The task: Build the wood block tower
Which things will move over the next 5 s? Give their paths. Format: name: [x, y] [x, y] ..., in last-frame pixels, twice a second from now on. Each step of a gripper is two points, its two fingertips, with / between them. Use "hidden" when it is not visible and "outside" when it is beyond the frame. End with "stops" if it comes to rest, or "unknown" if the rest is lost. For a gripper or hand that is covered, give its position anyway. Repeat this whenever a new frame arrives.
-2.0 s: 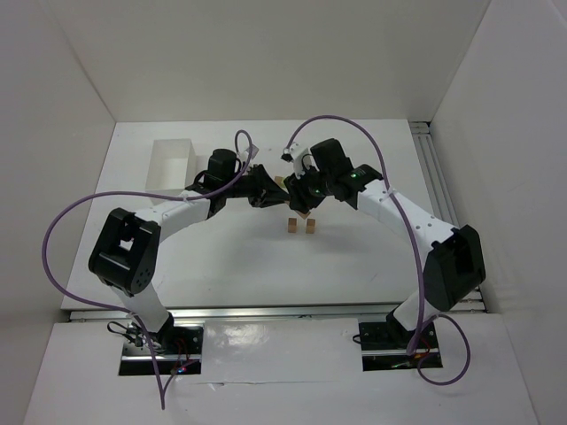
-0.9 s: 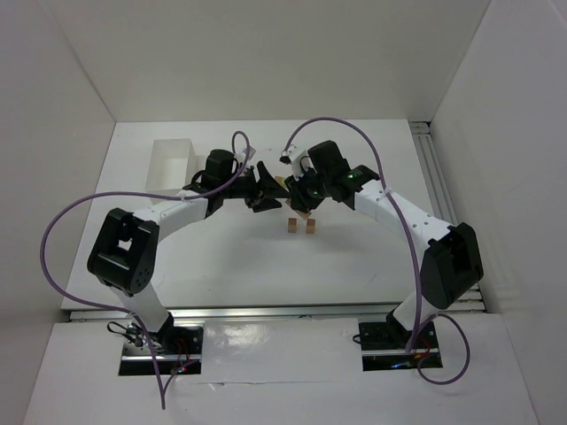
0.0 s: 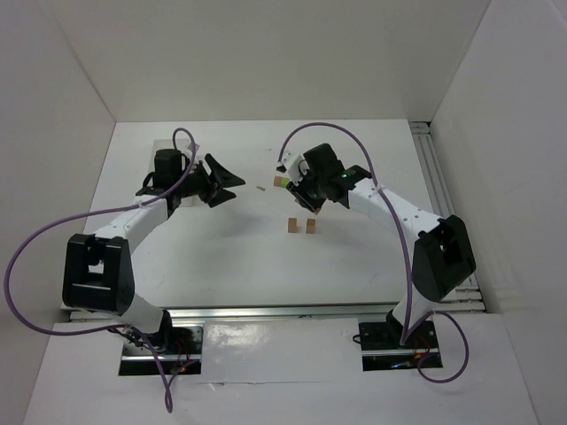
long wooden plank: [307, 205] [307, 209] [301, 216] [301, 221] stops
robot's left gripper: [236, 194]/[244, 182] [234, 196]/[241, 184] [231, 198]/[238, 186] [231, 201]/[238, 189] [231, 204]/[238, 192] [231, 205]/[238, 193] [232, 205]/[239, 193] [234, 206]/[242, 195] [236, 207]/[244, 196] stops
robot's right gripper: [302, 204]/[306, 198] [301, 209]/[304, 202] [297, 218]/[300, 211] [296, 225]/[298, 218] [296, 226]/[298, 219] [293, 231]/[300, 209] [290, 181]/[316, 165] [307, 233]/[307, 233] [309, 233]/[309, 233] [310, 230]/[310, 230] [312, 229]/[312, 229]

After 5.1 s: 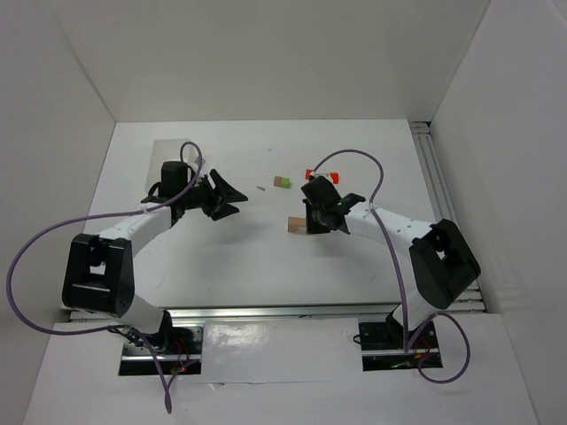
robot's left gripper: [238, 209]/[246, 198] [239, 209]/[246, 198] [240, 209]/[247, 198] [241, 209]/[249, 198] [241, 209]/[249, 198] [235, 196]/[245, 187] [231, 201]/[242, 192] stops
robot's right gripper: [312, 229]/[312, 229] [311, 229]/[311, 229] [308, 232]/[308, 232] [306, 228]/[306, 228] [302, 229]/[302, 229] [286, 171]/[295, 171] [279, 180]/[294, 179] [289, 185]/[300, 184] [291, 188]/[303, 187] [286, 176]/[299, 176] [288, 178]/[296, 178]

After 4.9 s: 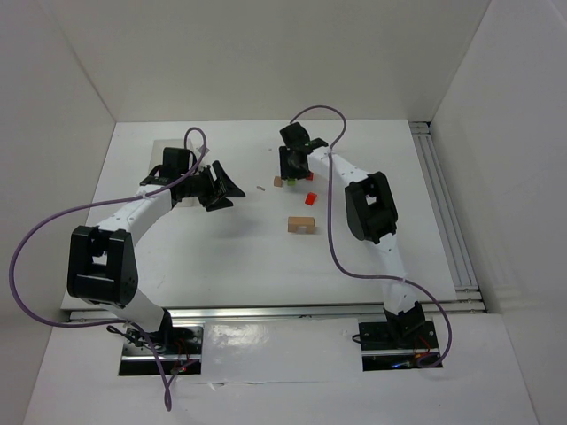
green cube: [291, 182] [293, 179] [315, 196] [316, 217] [325, 225] [322, 226] [320, 225] [320, 225] [322, 224] [320, 212] [317, 214]
robot's left gripper: [233, 203]/[244, 194] [233, 204]/[244, 195] [233, 205]/[244, 196] [238, 208]/[250, 200] [241, 206]/[252, 198] stops
robot's right gripper: [286, 178]/[298, 178] [289, 175]/[296, 174] [314, 190]/[321, 191] [313, 212]/[321, 213] [323, 220]/[331, 221] [319, 220]/[326, 221] [317, 220]/[324, 221] [317, 220]/[324, 221] [320, 218]/[327, 220] [319, 204]/[326, 206] [313, 209]/[321, 210]

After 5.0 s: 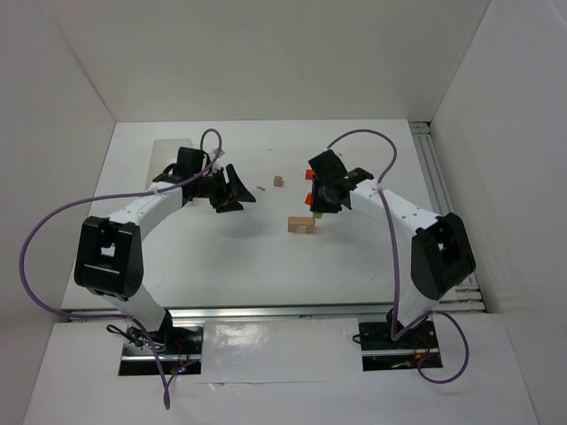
small wooden cube: [278, 182] [278, 182] [278, 182] [278, 182] [278, 182] [278, 182] [278, 182] [278, 182] [279, 185] [280, 188] [283, 197]
robot's left gripper: [243, 207]/[254, 199] [243, 207]/[254, 199] [243, 207]/[254, 199] [243, 207]/[254, 199] [243, 207]/[254, 199] [251, 185]/[266, 178] [268, 173]/[288, 172] [270, 184]/[286, 185] [274, 184]/[284, 185] [271, 188]/[277, 188] [284, 207]/[290, 208]
robot's right gripper: [314, 209]/[321, 210] [309, 212]/[317, 212] [308, 213]/[315, 213] [306, 214]/[314, 215] [302, 214]/[318, 215] [297, 198]/[320, 199] [325, 180]/[349, 184] [325, 186]/[349, 189] [327, 187]/[350, 191] stops

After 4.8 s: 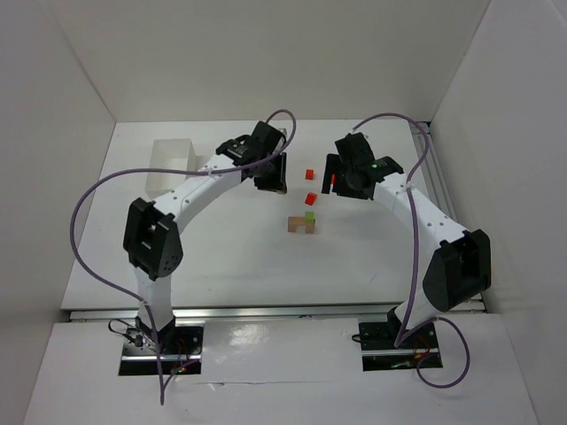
small wooden cube: [281, 189] [285, 206] [288, 213] [290, 216] stops
robot's left gripper: [277, 190]/[284, 190] [283, 212]/[290, 212] [284, 215]/[291, 214] [288, 218]/[294, 218] [288, 219]/[295, 219] stops

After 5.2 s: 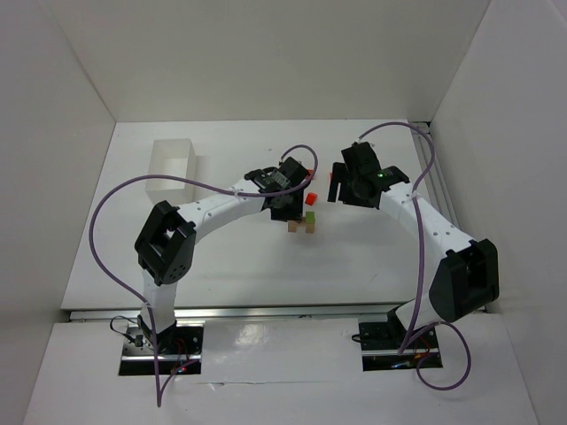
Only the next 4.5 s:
red cube: [309, 174] [309, 174] [309, 174] [309, 174] [309, 174] [308, 175] [307, 175] [297, 174] [292, 202] [292, 214]
robot's left gripper: [287, 220]/[299, 220] [284, 220]/[300, 220] [261, 193]/[278, 191] [224, 187]/[240, 183] [219, 186]/[235, 182] [217, 188]/[232, 184] [217, 192]/[232, 188] [214, 194]/[229, 190] stops
robot's right gripper: [333, 198]/[357, 202] [332, 194]/[355, 198] [330, 178]/[351, 183] [323, 167]/[343, 171] [299, 167]/[315, 169] [301, 171]/[314, 173] [303, 172]/[309, 173] [296, 166]/[303, 167] [289, 200]/[297, 201] [289, 210]/[297, 210]

